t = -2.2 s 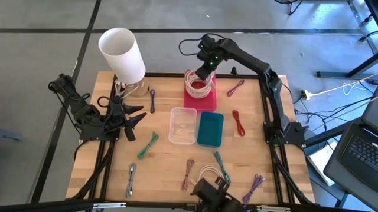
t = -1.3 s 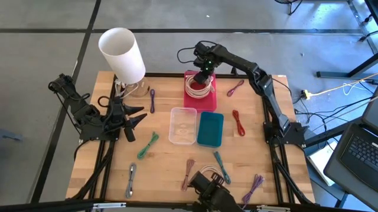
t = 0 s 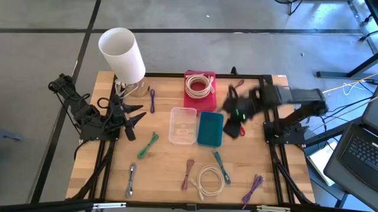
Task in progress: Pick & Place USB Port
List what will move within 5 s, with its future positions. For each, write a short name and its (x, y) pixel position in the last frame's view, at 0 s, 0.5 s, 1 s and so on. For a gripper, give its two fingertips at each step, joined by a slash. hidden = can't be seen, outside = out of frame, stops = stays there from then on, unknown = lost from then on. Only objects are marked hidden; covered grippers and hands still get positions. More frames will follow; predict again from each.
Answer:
white coiled cable: (209, 181) (209, 181) (209, 181) (209, 181) (210, 182) (211, 178) (206, 145) (200, 99) (197, 73) (198, 84) (198, 85)
robot's right gripper: (226, 127)/(228, 122) (217, 168)/(219, 163) (217, 170)/(216, 164) (212, 172)/(212, 166) (212, 171)/(212, 166) (213, 168)/(213, 167) (208, 137)/(208, 136) (202, 86)/(202, 85) (203, 63)/(203, 63) (206, 75)/(206, 75) (205, 75)/(205, 75)

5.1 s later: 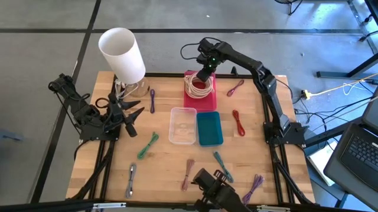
maroon USB cable: (235, 88) (235, 88) (235, 88) (235, 88) (235, 88) (235, 88) (235, 88) (235, 88) (232, 93) (228, 102) (218, 125)
robot's right gripper: (205, 75)/(205, 75) (204, 76)/(208, 72) (210, 67)/(215, 62) (236, 77)/(240, 73) (229, 89)/(233, 89) (234, 83)/(238, 85) (232, 88)/(236, 90) (233, 90)/(235, 90) (234, 82)/(234, 82) (230, 108)/(230, 108) (216, 133)/(216, 133)

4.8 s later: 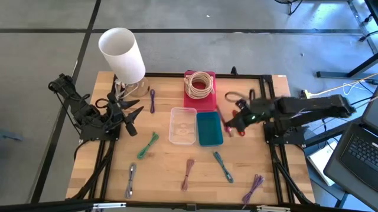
maroon USB cable: (224, 121) (210, 131) (206, 130) (205, 129) (205, 128) (203, 129) stops
robot's left gripper: (140, 101)/(144, 106) (140, 101)/(144, 106) (140, 101)/(144, 106) (141, 102)/(145, 108) (142, 103)/(145, 109) (143, 106)/(146, 112) (144, 108)/(147, 114) (144, 107)/(147, 113) (144, 108)/(147, 114) (147, 106)/(149, 112) (148, 105)/(151, 111)
robot's right gripper: (223, 125)/(224, 125) (210, 135)/(210, 135) (205, 132)/(205, 132) (202, 128)/(203, 128) (204, 130)/(205, 130) (203, 133)/(203, 133) (200, 135)/(203, 133) (203, 127)/(209, 124) (236, 128)/(242, 125) (244, 128)/(249, 127) (241, 133)/(246, 132)

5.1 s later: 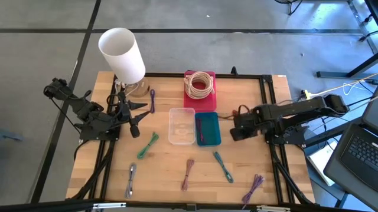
teal USB cable: (223, 167) (223, 167) (223, 167) (222, 167) (222, 166) (222, 166) (223, 165) (213, 144) (206, 124) (205, 125) (205, 129)
robot's right gripper: (239, 140)/(244, 138) (224, 163)/(228, 162) (218, 174)/(222, 171) (219, 169)/(222, 165) (220, 165)/(224, 161) (220, 168)/(223, 164) (223, 165)/(224, 165) (211, 143)/(212, 143) (204, 119)/(204, 119) (202, 125)/(203, 125) (205, 131)/(205, 131)

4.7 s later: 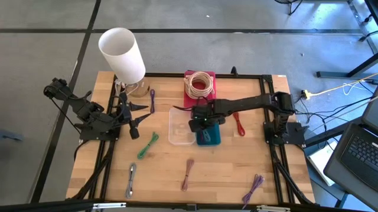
dark blue USB cable: (152, 101) (152, 101) (152, 101) (152, 101) (152, 101) (152, 101) (152, 101) (154, 101) (155, 101) (159, 97) (174, 94)
robot's left gripper: (149, 107)/(151, 113) (149, 107)/(151, 113) (149, 107)/(151, 113) (149, 107)/(151, 114) (136, 107)/(140, 109) (140, 104)/(144, 105) (150, 103)/(155, 104) (151, 107)/(155, 109) (156, 107)/(156, 107) (157, 103)/(158, 103) (176, 101)/(176, 101)
robot's right gripper: (202, 128)/(202, 127) (205, 131)/(205, 131) (202, 126)/(207, 124) (211, 113)/(217, 109) (208, 94)/(214, 90) (208, 92)/(215, 88) (208, 96)/(214, 90) (208, 98)/(214, 93) (208, 98)/(214, 93) (208, 97)/(214, 91) (203, 96)/(209, 91)

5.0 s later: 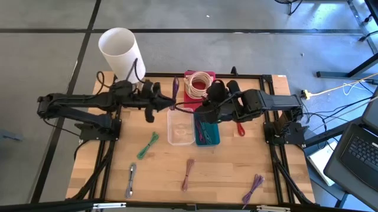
dark blue USB cable: (174, 94) (178, 96) (180, 99) (180, 102) hidden hidden hidden (204, 130) stops
robot's left gripper: (176, 101)/(176, 101) (183, 108)/(183, 108) (182, 107)/(182, 107) (183, 107)/(183, 107) (186, 107)/(185, 112) (185, 104)/(184, 111) (180, 101)/(179, 108) (180, 101)/(179, 107) (180, 101)/(179, 107) (180, 102)/(178, 109) (163, 126)/(163, 131)
robot's right gripper: (203, 96)/(209, 91) (183, 100)/(188, 93) (176, 102)/(180, 95) (176, 99)/(177, 99) (207, 115)/(207, 114) (204, 134)/(205, 133) (204, 131)/(205, 131) (205, 129)/(205, 129) (203, 130)/(206, 129) (200, 122)/(206, 120) (217, 107)/(222, 103)

